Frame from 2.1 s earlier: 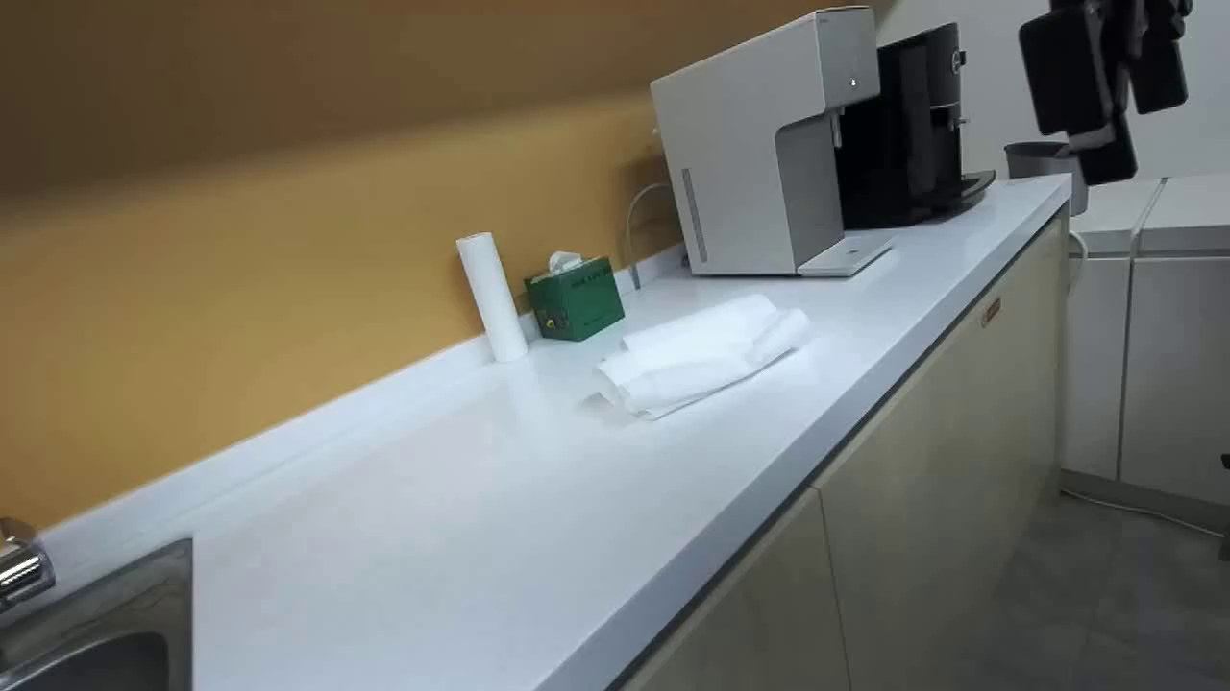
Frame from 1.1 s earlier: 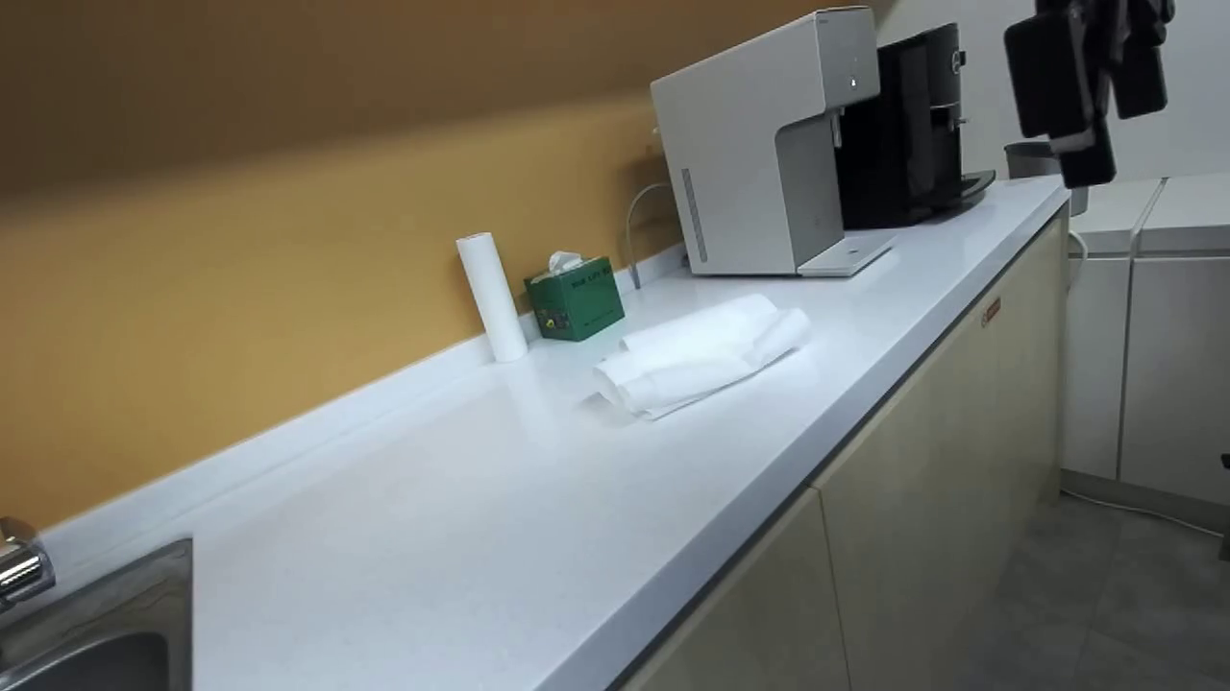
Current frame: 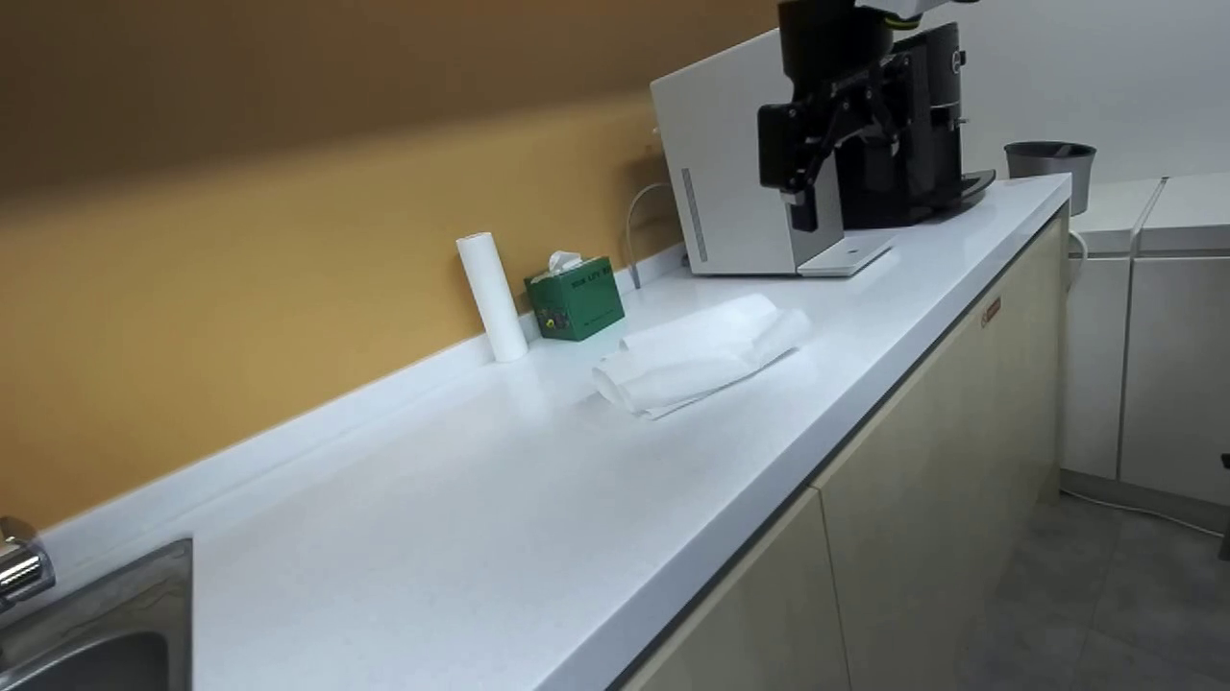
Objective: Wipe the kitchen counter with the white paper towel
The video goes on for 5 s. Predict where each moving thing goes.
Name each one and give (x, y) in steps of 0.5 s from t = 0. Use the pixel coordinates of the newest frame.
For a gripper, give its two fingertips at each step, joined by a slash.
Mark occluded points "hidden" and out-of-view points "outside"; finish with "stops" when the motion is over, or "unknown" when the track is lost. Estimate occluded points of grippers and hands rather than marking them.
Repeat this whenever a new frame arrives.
white paper towel: (700, 353) (700, 353) (700, 353) (698, 357) (695, 363) (692, 368) (680, 373) (688, 365) (737, 340) (813, 320) (831, 356)
gripper: (873, 188)/(805, 227) (860, 206)/(789, 240) (823, 255)/(756, 283) (796, 291)/(733, 317) (772, 318)/(711, 344) (748, 353)/(686, 377) (726, 371)/(688, 386) (713, 373)/(707, 375) (770, 341)/(767, 342) (850, 323)/(847, 324) (878, 345)/(875, 347)

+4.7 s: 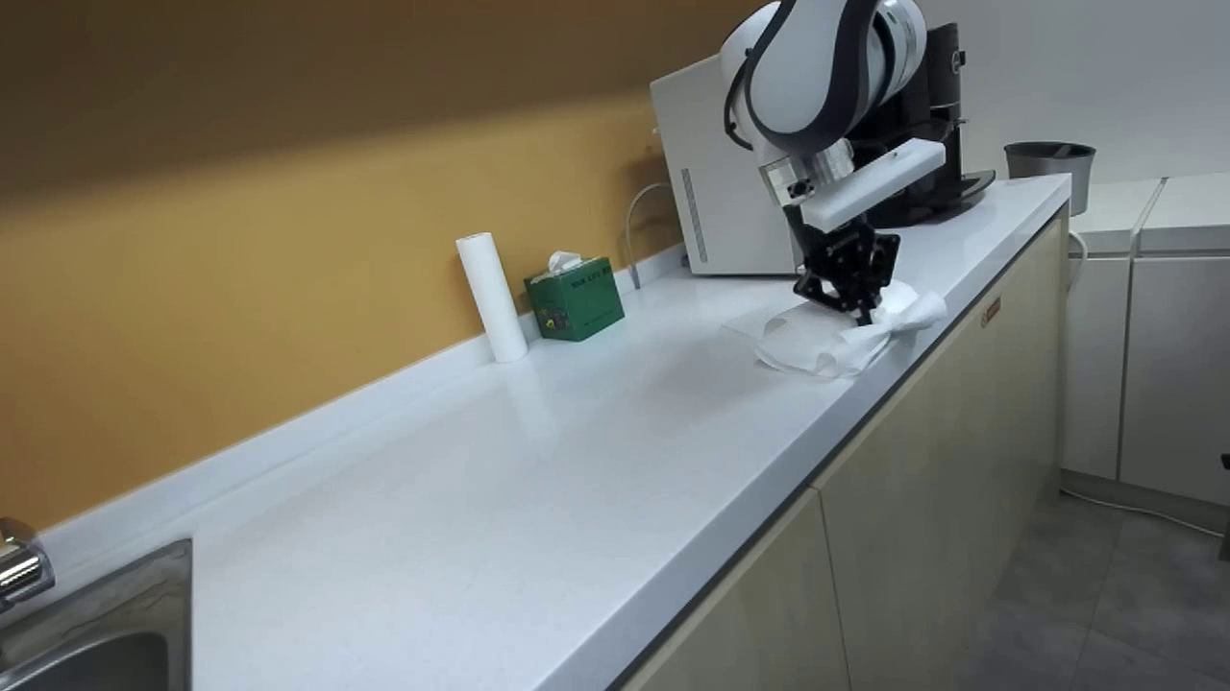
white paper towel: (840, 328) (819, 378) (740, 411) (655, 405) (588, 388) (608, 350) (661, 326) (695, 364) (761, 393) (801, 363) (767, 344)
gripper: (874, 327)/(870, 329) (854, 372)/(851, 374) (775, 404)/(773, 407) (694, 407)/(691, 409) (620, 395)/(617, 397) (625, 363)/(623, 364) (680, 341)/(677, 342) (726, 370)/(722, 371) (799, 392)/(796, 394) (846, 369)/(842, 371) (806, 352)/(802, 353)

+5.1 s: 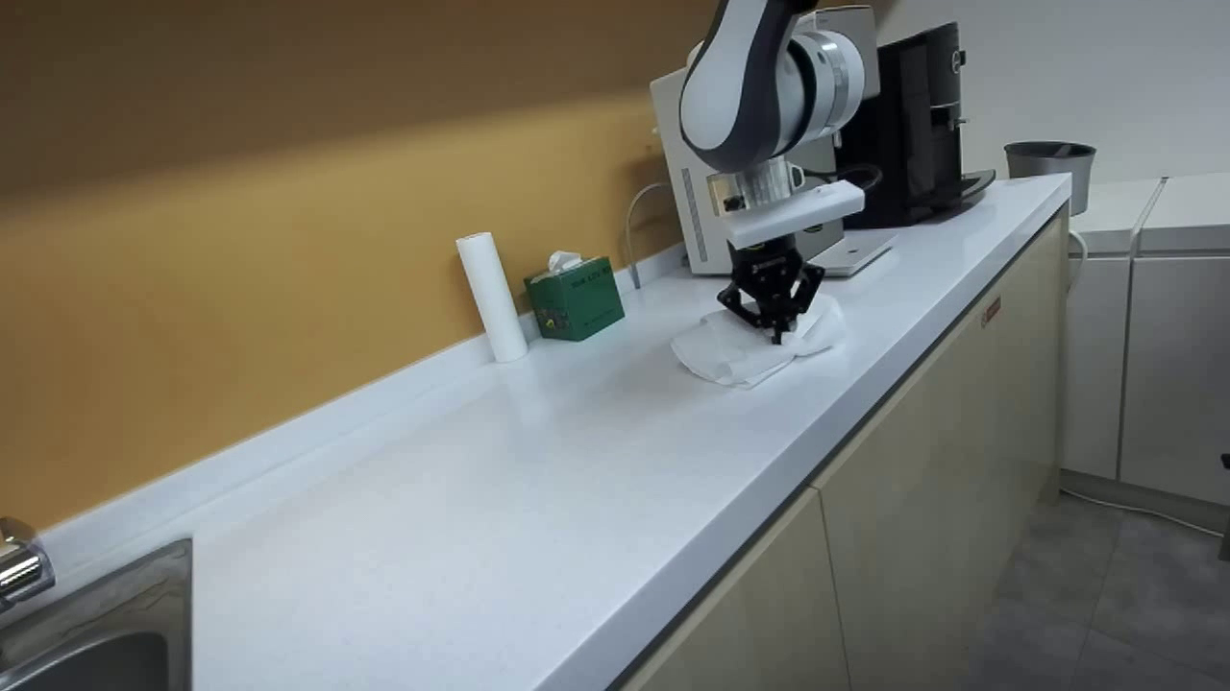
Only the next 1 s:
white paper towel: (757, 340) (715, 345) (709, 336)
gripper: (788, 349)/(785, 351) (743, 350)/(738, 352) (728, 288)/(691, 302)

